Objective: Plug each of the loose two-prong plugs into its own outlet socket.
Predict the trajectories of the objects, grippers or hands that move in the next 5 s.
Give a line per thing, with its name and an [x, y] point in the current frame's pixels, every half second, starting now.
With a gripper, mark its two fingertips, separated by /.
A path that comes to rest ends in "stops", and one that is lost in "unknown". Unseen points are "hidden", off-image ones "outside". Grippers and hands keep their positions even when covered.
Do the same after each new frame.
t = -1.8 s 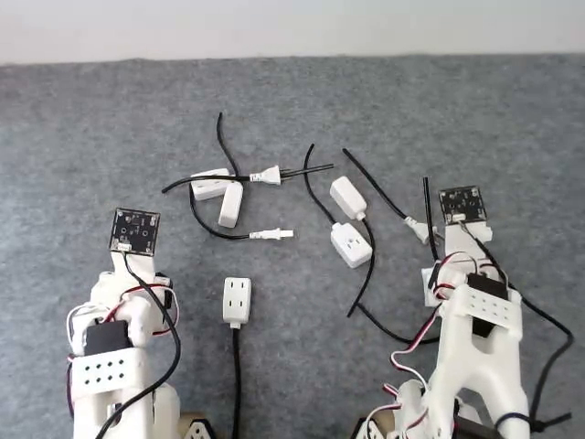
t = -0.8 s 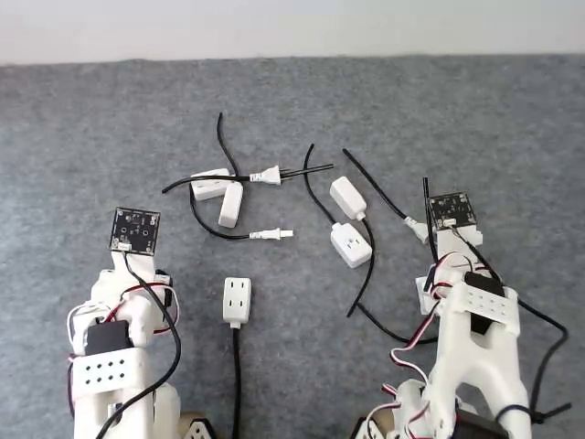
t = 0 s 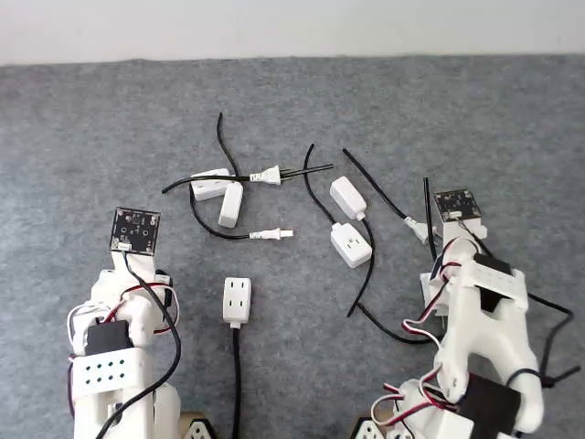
white two-prong plug with black cord: [439, 274] [439, 274] [439, 274] [400, 271] [297, 270] [255, 279] [251, 277] [267, 262] [255, 268] [243, 276] [237, 278]
left gripper: [146, 278]/[161, 272] [146, 278]/[161, 272] [146, 278]/[161, 272] [146, 275]/[165, 270] [174, 283]/[189, 288] [183, 289]/[196, 299] [187, 294]/[197, 309] [125, 261]/[146, 256] [102, 246]/[118, 236] stops
right gripper: [431, 279]/[451, 276] [431, 278]/[448, 275] [431, 278]/[448, 275] [393, 276]/[409, 271] [293, 278]/[304, 264] [253, 288]/[261, 272] [249, 285]/[257, 270] [260, 269]/[276, 260] [248, 273]/[264, 265] [236, 282]/[252, 273] [230, 283]/[247, 274]

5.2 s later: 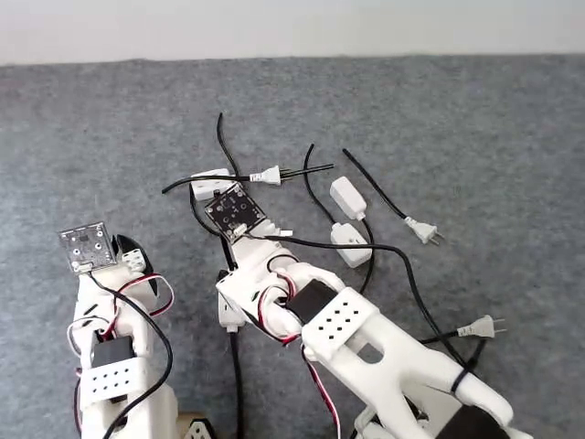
white two-prong plug with black cord: [235, 279] [235, 279] [237, 278] [239, 277] [231, 279] [216, 288] [214, 291] [214, 292] [207, 303] [202, 309] [249, 266]
white outlet socket with black cord: [232, 307] [232, 307] [236, 308] [238, 308] [236, 310] [229, 312] [227, 312] [229, 314] [231, 325] [229, 329] [272, 285]
left gripper: [102, 246]/[118, 236] [102, 246]/[118, 236] [102, 246]/[118, 236] [102, 246]/[118, 236] [103, 248]/[119, 239] [103, 249]/[115, 240] [101, 249]/[113, 240] [93, 251]/[108, 241] [58, 256]/[71, 243] [37, 258]/[50, 243] [42, 256]/[56, 241]
right gripper: [228, 284]/[244, 275] [228, 284]/[244, 275] [230, 283]/[246, 274] [231, 283]/[247, 273] [224, 285]/[239, 275] [210, 295]/[224, 283] [236, 286]/[253, 272] [294, 258]/[319, 245] [233, 298]/[256, 279] [197, 320]/[216, 300] [246, 275]/[261, 263]

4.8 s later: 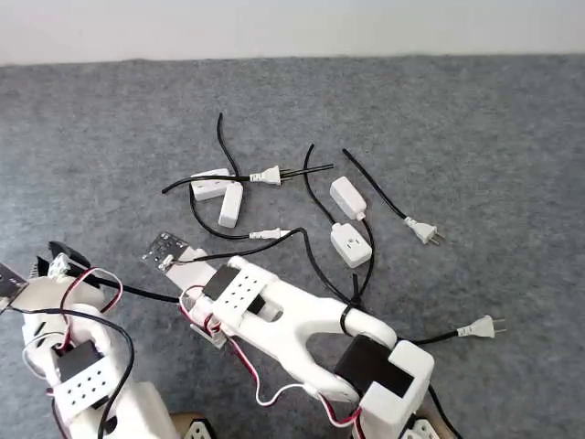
white two-prong plug with black cord: [203, 308] [318, 203] [427, 235] [535, 266] [564, 284] [558, 286] stops
white outlet socket with black cord: [224, 326] [344, 224] hidden hidden [579, 312] stops
white outlet socket with black cord: [350, 244] [350, 244] [350, 244] [350, 244] [350, 244] [350, 244] [350, 244] [349, 243] [334, 253] [318, 273] [324, 292]
white outlet socket with black cord: [348, 198] [348, 198] [348, 198] [348, 198] [348, 198] [348, 198] [348, 198] [344, 200] [318, 212] [292, 234] [303, 259]
left gripper: [37, 258]/[51, 242] [49, 253]/[62, 240] [87, 259]/[103, 248] [125, 266]/[143, 256] [140, 268]/[159, 259] [122, 268]/[135, 259] [110, 268]/[120, 260] stops
right gripper: [198, 316]/[212, 302] [318, 212]/[335, 204] [426, 246]/[439, 234] [534, 279]/[542, 265] [562, 298]/[578, 277] [444, 252]/[471, 241] [352, 232]/[385, 225] [336, 245]/[366, 232] [321, 260]/[347, 244] [307, 282]/[331, 264] [311, 302]/[336, 283]

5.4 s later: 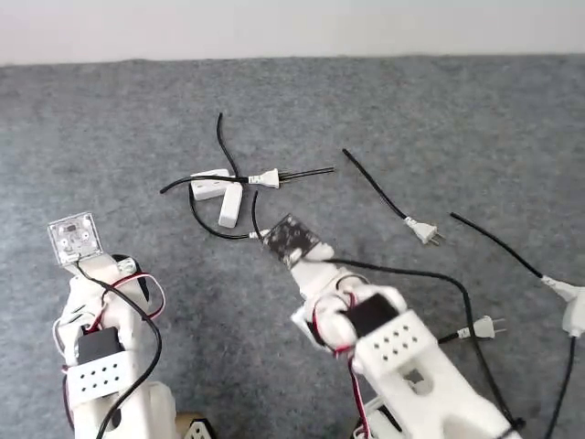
white outlet socket with black cord: [324, 292] [324, 292] [316, 290] [321, 279] [333, 262] [323, 284] [322, 287] [322, 287] [318, 286] [289, 308] [289, 305]
white outlet socket with black cord: [308, 264] [308, 264] [308, 264] [313, 251] [322, 230] [324, 225] stops
right gripper: [309, 306]/[335, 286] [310, 303]/[335, 282] [305, 301]/[327, 279] [313, 291]/[337, 270] [328, 273]/[356, 256] [344, 252]/[375, 237] [319, 301]/[346, 278] [310, 299]/[333, 276] [307, 297]/[329, 275] [282, 321]/[300, 295] [283, 322]/[301, 293]

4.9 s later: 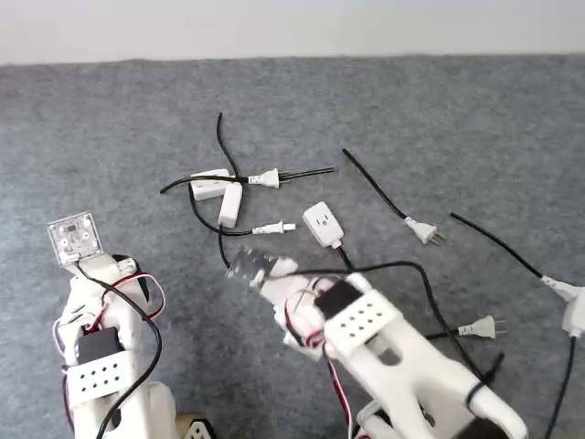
white outlet socket with black cord: [291, 306] [284, 301] [299, 299] [285, 281] [279, 273] stops
left gripper: [111, 264]/[120, 256] [111, 264]/[120, 256] [111, 264]/[120, 256] [111, 264]/[120, 256] [111, 264]/[120, 256] [120, 264]/[139, 256] [154, 265]/[185, 261] [214, 270]/[245, 279] [247, 270]/[275, 287] [258, 266]/[281, 285] [268, 262]/[288, 282]
right gripper: [282, 322]/[303, 294] [283, 321]/[292, 290] [292, 312]/[308, 287] [276, 293]/[295, 269] [267, 281]/[292, 260] [299, 275]/[327, 257] [360, 281]/[390, 271] [407, 296]/[437, 295] [423, 303]/[451, 305] [426, 302]/[454, 305] [430, 302]/[457, 305]

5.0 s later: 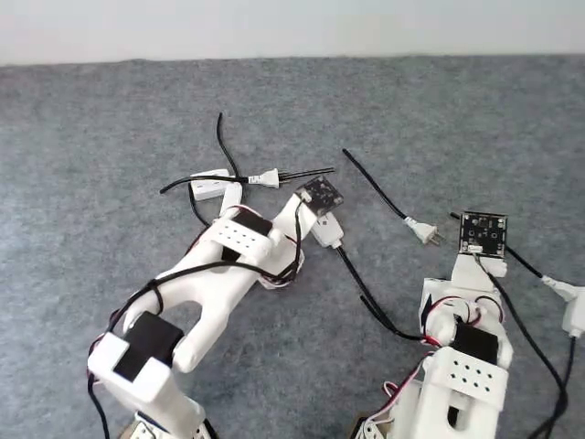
left gripper: [268, 262]/[288, 282] [262, 274]/[289, 278] [261, 277]/[289, 277] [261, 281]/[301, 283] [250, 286]/[292, 289] [232, 290]/[265, 294] [219, 290]/[246, 293] [212, 287]/[236, 290] stops
right gripper: [430, 302]/[457, 305] [430, 302]/[457, 305] [428, 301]/[455, 304] [427, 301]/[454, 304] [428, 301]/[455, 305] [429, 302]/[456, 307] [445, 312]/[472, 320] [467, 325]/[493, 331] [473, 334]/[500, 304] [474, 337]/[485, 302] [472, 338]/[475, 301]

